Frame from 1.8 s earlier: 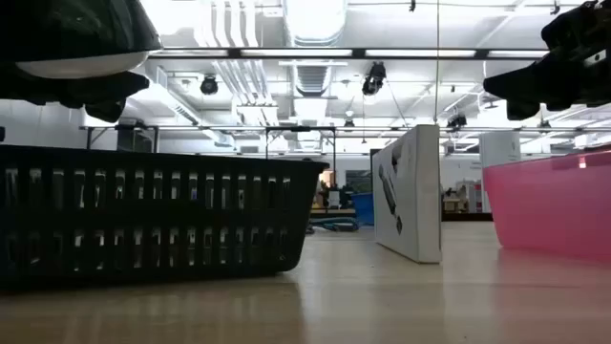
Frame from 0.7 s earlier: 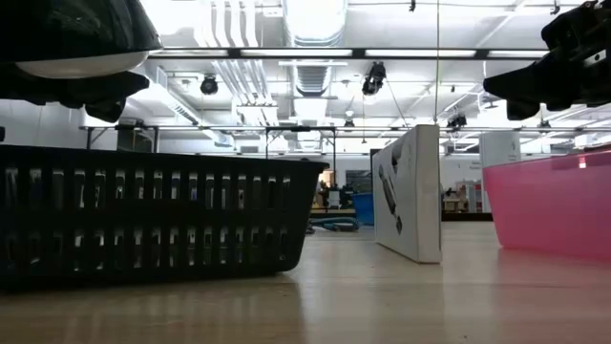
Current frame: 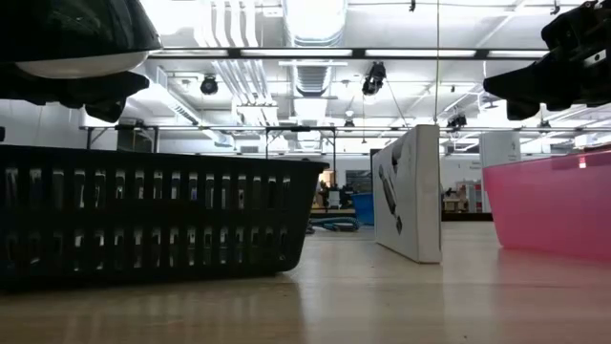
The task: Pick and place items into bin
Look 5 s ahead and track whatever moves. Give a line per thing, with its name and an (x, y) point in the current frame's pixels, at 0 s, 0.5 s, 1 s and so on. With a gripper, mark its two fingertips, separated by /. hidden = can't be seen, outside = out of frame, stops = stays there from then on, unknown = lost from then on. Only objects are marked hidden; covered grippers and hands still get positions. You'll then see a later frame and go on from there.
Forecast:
robot's left gripper: (147, 93)/(146, 93) (147, 93)/(146, 93) (147, 93)/(146, 93) (147, 93)/(146, 93) (147, 93)/(146, 93) (147, 93)/(146, 93) (147, 93)/(146, 93) (147, 93)/(146, 92) (154, 97)/(154, 96) (163, 84)/(160, 78) (169, 70)/(165, 61)
robot's right gripper: (482, 86)/(482, 86) (482, 86)/(482, 86) (482, 86)/(482, 86) (482, 86)/(482, 86) (482, 86)/(482, 86) (482, 86)/(482, 86) (481, 86)/(481, 86) (481, 68)/(481, 68) (481, 58)/(481, 58) (482, 45)/(482, 45) (475, 57)/(475, 57)

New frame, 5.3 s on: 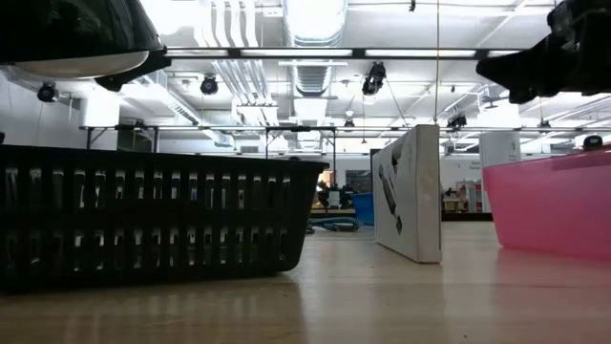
robot's left gripper: (176, 70)/(173, 62) (199, 60)/(198, 52) (220, 86)/(220, 86) (197, 95)/(198, 96) (183, 142)/(181, 144) (177, 166)/(171, 168) (174, 176)/(167, 179) (173, 186)/(166, 190) (172, 186)/(171, 186) (211, 141)/(211, 141) (270, 58)/(269, 57)
robot's right gripper: (475, 69)/(473, 71) (477, 84)/(472, 87) (476, 77)/(472, 79) (476, 76)/(472, 77) (476, 76)/(472, 77) (476, 77)/(472, 78) (476, 78)/(472, 79) (476, 78)/(472, 79) (476, 78)/(472, 78) (476, 78)/(472, 78) (481, 79)/(474, 79)

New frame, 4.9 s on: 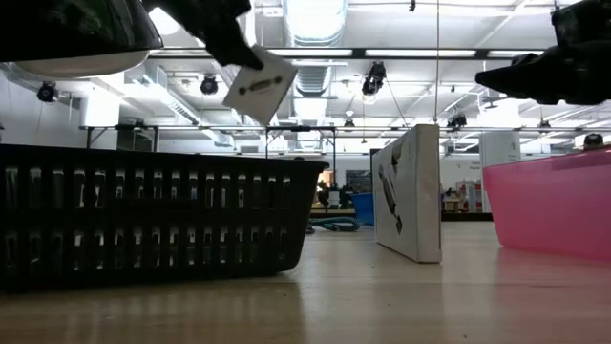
white adapter box: (260, 85) (298, 53) (327, 32) (328, 31) (330, 29) (332, 27) (333, 22) (334, 16) (335, 15) (335, 14) (339, 23)
robot's left gripper: (264, 66)/(263, 65) (295, 34)/(294, 33) (319, 15)/(318, 14) (321, 13)/(321, 12) (321, 12)/(321, 11) (322, 10)/(322, 9) (323, 4)/(323, 3) outside outside outside (312, 3)/outside
robot's right gripper: (479, 79)/(474, 79) (483, 50)/(473, 56) (480, 42)/(472, 49) (456, 49)/(453, 56) (405, 38)/(407, 42) (364, 36)/(367, 39) (351, 40)/(354, 43) (351, 36)/(353, 40) (351, 37)/(353, 40) (352, 38)/(352, 38) (357, 49)/(357, 49)

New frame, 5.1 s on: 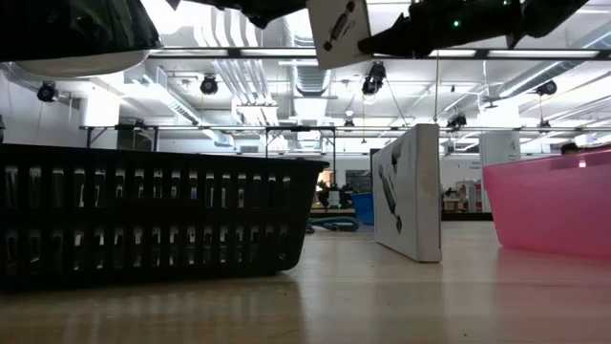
white adapter box: (340, 25) (358, 63) (381, 92) (386, 122) (390, 152) (394, 174) (395, 181) (395, 188) (395, 202) (396, 203) hidden
robot's left gripper: (306, 5)/outside (290, 16)/(288, 10) (282, 19)/(281, 13) (282, 19)/(281, 13) (278, 27)/(276, 21) stops
robot's right gripper: (360, 49)/(360, 49) (381, 74)/(381, 73) (403, 95)/(403, 95) (413, 129)/(412, 128) (409, 147)/(408, 147) (413, 162)/(412, 161) (410, 166)/(409, 166) stops

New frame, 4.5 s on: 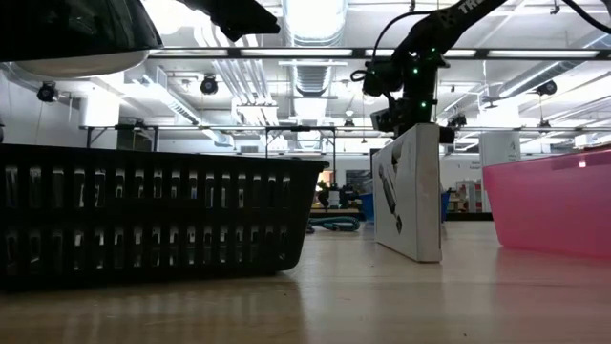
robot's right gripper: (410, 172)/(407, 170) (413, 170)/(408, 165) (401, 157)/(397, 155) (383, 99)/(377, 102) (399, 20)/(387, 27) (411, 54)/(392, 53) (423, 89)/(381, 82) (418, 129)/(374, 120) (408, 155)/(365, 145) (408, 169)/(365, 159) (408, 172)/(374, 164)

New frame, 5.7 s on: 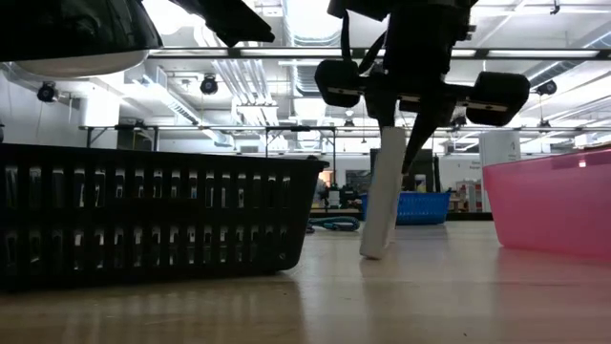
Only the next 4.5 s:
white adapter box: (384, 192) (365, 155) (363, 108) (380, 119) (391, 151) (393, 170) (398, 182) (402, 189) (404, 192) (405, 193)
robot's right gripper: (398, 172)/(392, 171) (392, 143)/(388, 143) (390, 88)/(388, 88) (405, 115)/(404, 114) (414, 137)/(413, 137) (414, 161)/(414, 161) (412, 167)/(412, 167) (421, 177)/(419, 175) stops

